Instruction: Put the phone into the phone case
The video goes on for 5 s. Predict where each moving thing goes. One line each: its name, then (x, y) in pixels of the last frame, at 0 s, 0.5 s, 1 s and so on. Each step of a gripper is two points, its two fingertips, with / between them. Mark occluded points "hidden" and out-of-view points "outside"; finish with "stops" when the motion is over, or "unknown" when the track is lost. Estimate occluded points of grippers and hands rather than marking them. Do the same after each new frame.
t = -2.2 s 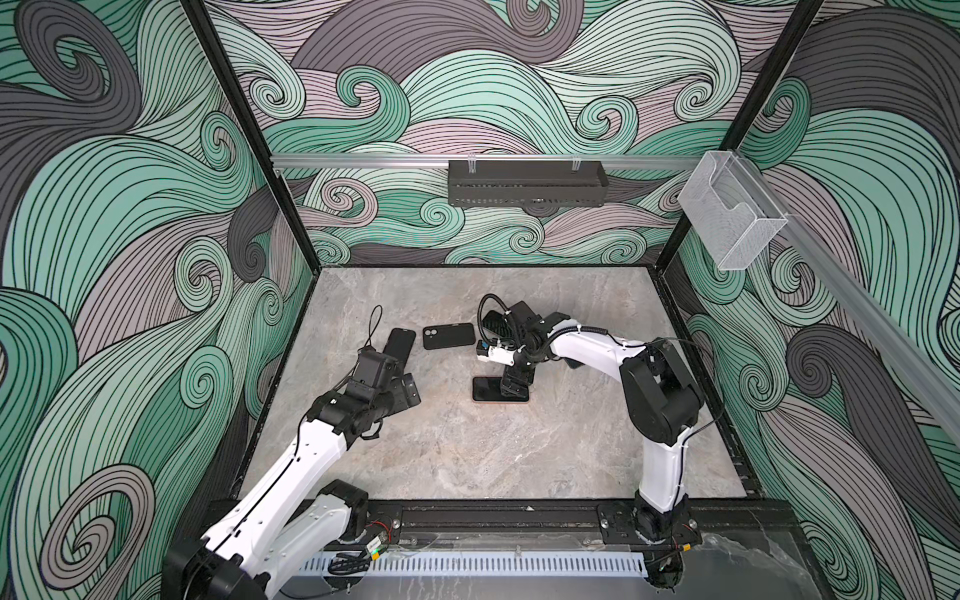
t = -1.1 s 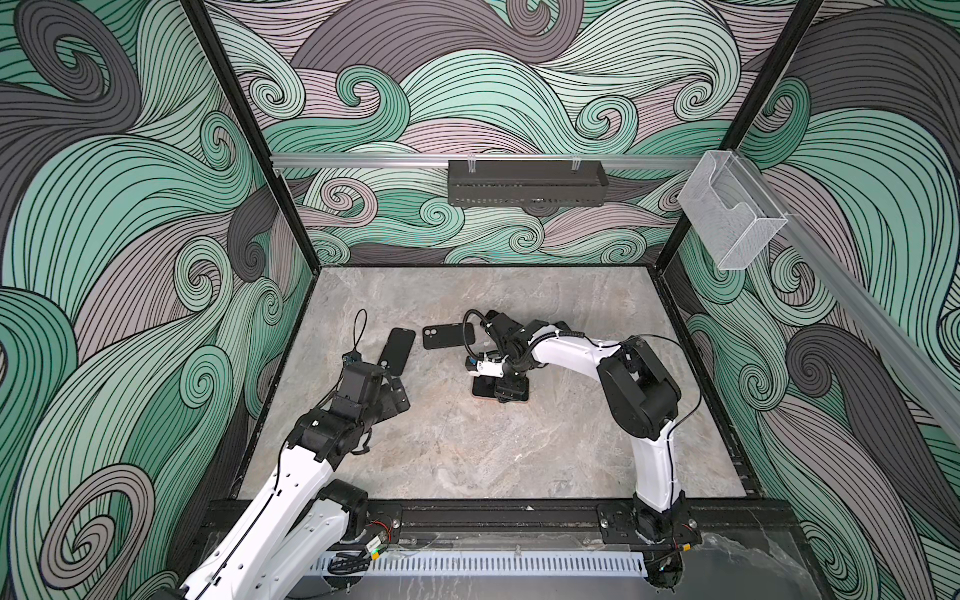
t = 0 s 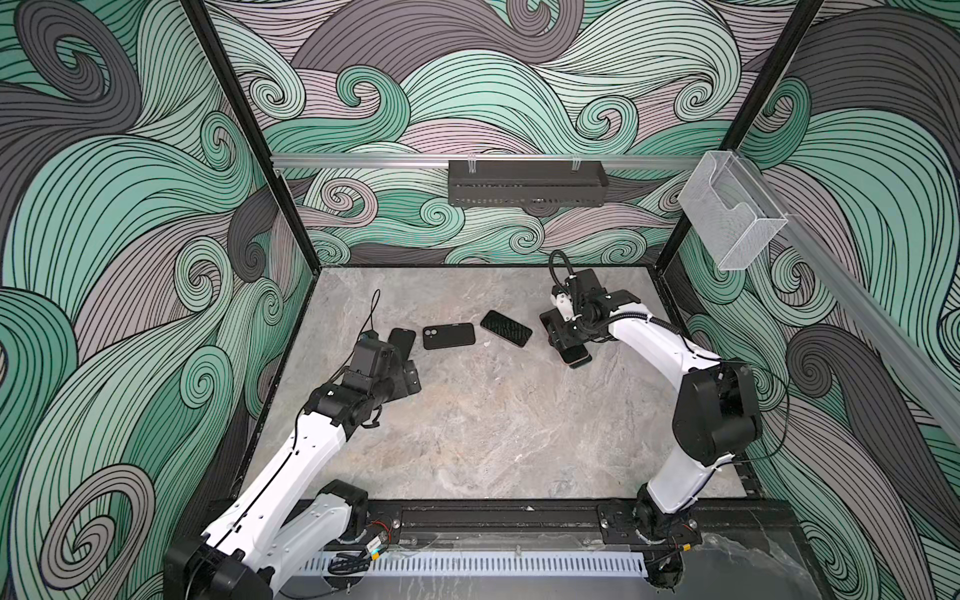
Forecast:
phone in pink case: (561, 330) (605, 324) (618, 320) (627, 320) (627, 324) (626, 326) (626, 326) (626, 327) hidden hidden hidden
robot's left gripper: (378, 384)/(416, 372) (381, 382)/(418, 371) (380, 381)/(418, 370) (379, 382)/(417, 372) (378, 383)/(416, 372) (377, 383)/(415, 373) (378, 382)/(416, 371) (394, 355)/(425, 347) (410, 338)/(431, 334) (416, 337)/(428, 334) (417, 342)/(424, 340)
robot's right gripper: (553, 341)/(576, 334) (593, 327)/(619, 325) (609, 323)/(634, 324) (617, 322)/(641, 323) (616, 328)/(640, 330) (613, 329)/(642, 331) (612, 332)/(646, 335) (591, 336)/(627, 335) (564, 341)/(595, 336) (547, 350)/(575, 337) (545, 355)/(573, 340)

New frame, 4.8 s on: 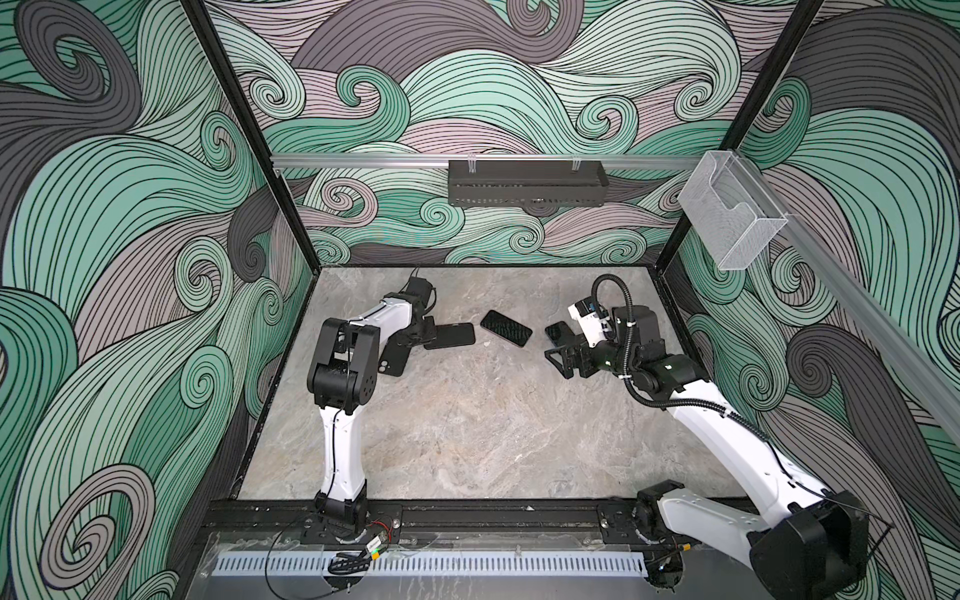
black phone case: (449, 336) (449, 336) (447, 337) (455, 349) (463, 367) (476, 400) (492, 410) stops
robot's left gripper: (417, 342)/(425, 340) (420, 342)/(423, 341) (420, 344)/(421, 344) (421, 349)/(422, 348) (434, 370)/(435, 370) (446, 401)/(447, 401) (463, 415)/(464, 415) (459, 415)/(479, 414) (439, 389)/(478, 389) (403, 382)/(445, 382) (382, 383)/(424, 379)
robot's right gripper: (546, 354)/(574, 340) (545, 355)/(573, 341) (546, 356)/(575, 341) (550, 354)/(581, 341) (555, 351)/(588, 340) (559, 352)/(593, 341) (564, 355)/(599, 345) (562, 358)/(597, 348) (558, 352)/(590, 344) stops

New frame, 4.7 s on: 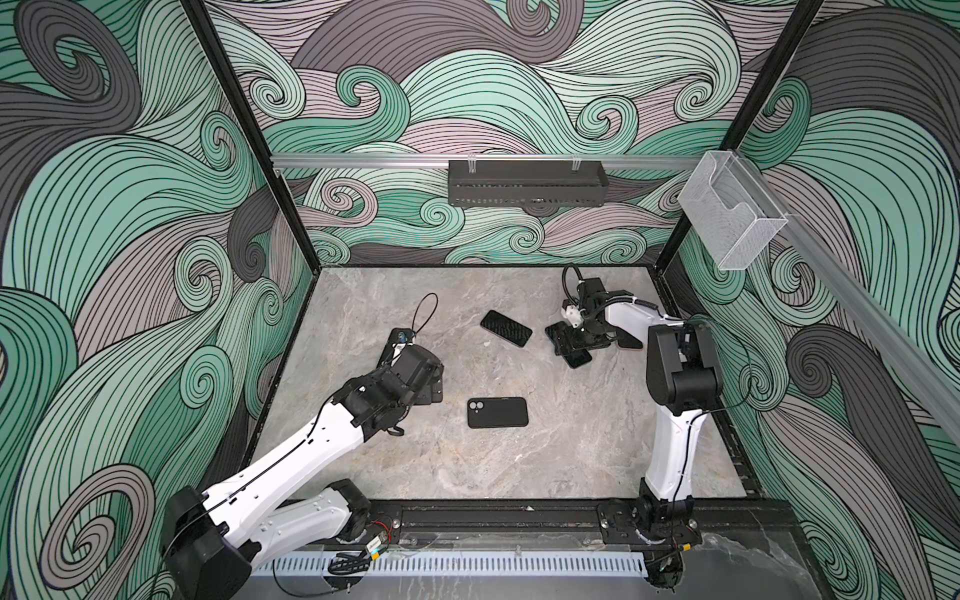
black phone with light blue edge: (569, 343) (568, 344) (567, 345) (567, 345) (566, 348) (540, 347) (514, 351) (502, 360) (496, 363) (493, 357) (482, 335)
robot's left gripper: (393, 378)/(434, 377) (379, 383)/(421, 378) (377, 383)/(419, 378) (380, 385)/(421, 380) (396, 379)/(435, 374) (434, 360)/(466, 354) (464, 350)/(482, 345) (476, 350)/(484, 346) (479, 350)/(481, 348) (476, 347)/(478, 346) (460, 328)/(462, 328)
robot's right gripper: (558, 353)/(586, 348) (557, 354)/(583, 346) (558, 351)/(580, 344) (559, 351)/(580, 344) (559, 357)/(580, 350) (531, 356)/(550, 346) (505, 365)/(521, 349) (494, 376)/(509, 358) (493, 377)/(508, 358) (493, 378)/(515, 351) (506, 356)/(529, 348)

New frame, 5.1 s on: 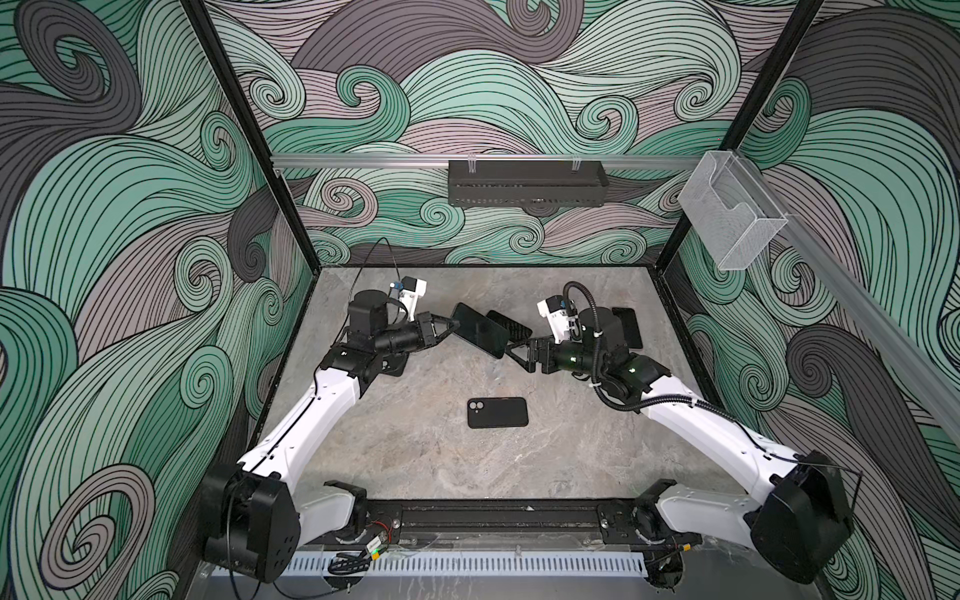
black phone with light blue edge: (480, 330) (477, 310) (476, 297) (478, 294) (478, 292) (478, 294) (482, 305) (494, 324) (503, 364) (511, 402) (507, 402)
robot's left gripper: (456, 324)/(458, 323) (449, 306)/(449, 305) (449, 300)/(449, 299) (449, 295)/(449, 294) (450, 295)/(450, 294) (450, 296)/(451, 294) (447, 315)/(453, 305) (436, 342)/(453, 330) (436, 388)/(460, 377) (452, 410)/(474, 403) (462, 414)/(478, 409)
robot's right gripper: (506, 348)/(527, 345) (506, 314)/(514, 320) (504, 302)/(505, 307) (505, 299)/(504, 302) (505, 297)/(504, 299) (505, 298)/(505, 299) (509, 302)/(509, 303) (519, 324)/(519, 325) (527, 361)/(528, 362) (531, 396)/(532, 396) (524, 395)/(526, 396)

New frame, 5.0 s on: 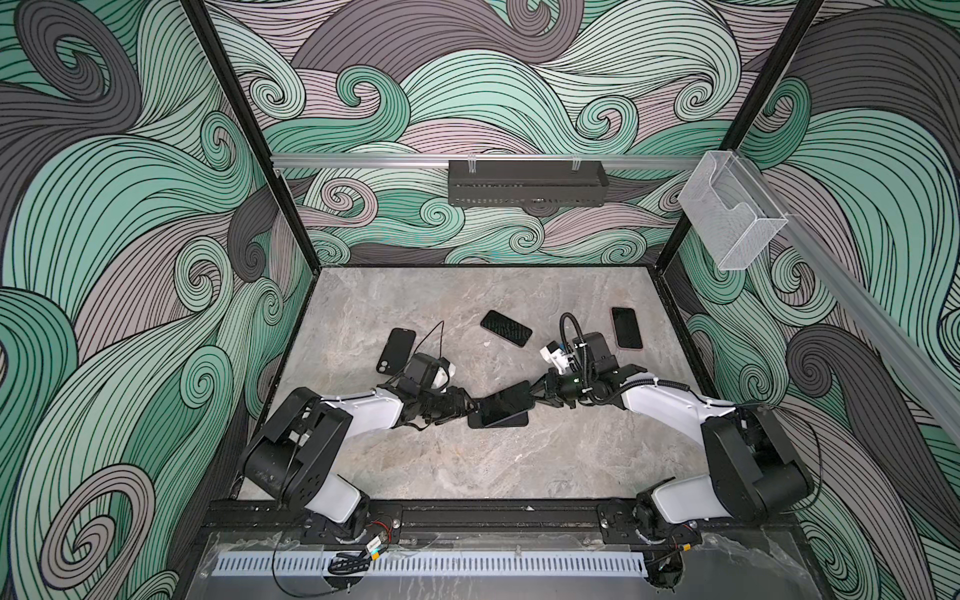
black phone with light blue edge: (507, 402) (498, 405) (498, 405) (499, 409) (503, 420) (505, 422) stops
robot's left gripper: (462, 414)/(478, 409) (469, 413)/(480, 408) (469, 413)/(478, 410) (470, 418)/(479, 415) (470, 427)/(480, 424) (468, 433)/(476, 430) (472, 432)/(480, 430) (477, 431)/(485, 429) stops
robot's right gripper: (524, 395)/(526, 396) (515, 398)/(517, 399) (516, 399)/(517, 400) (518, 406)/(521, 407) (521, 420)/(529, 422) (523, 423)/(533, 424) (528, 424)/(541, 424) (539, 425)/(547, 425) (541, 431)/(545, 431) stops

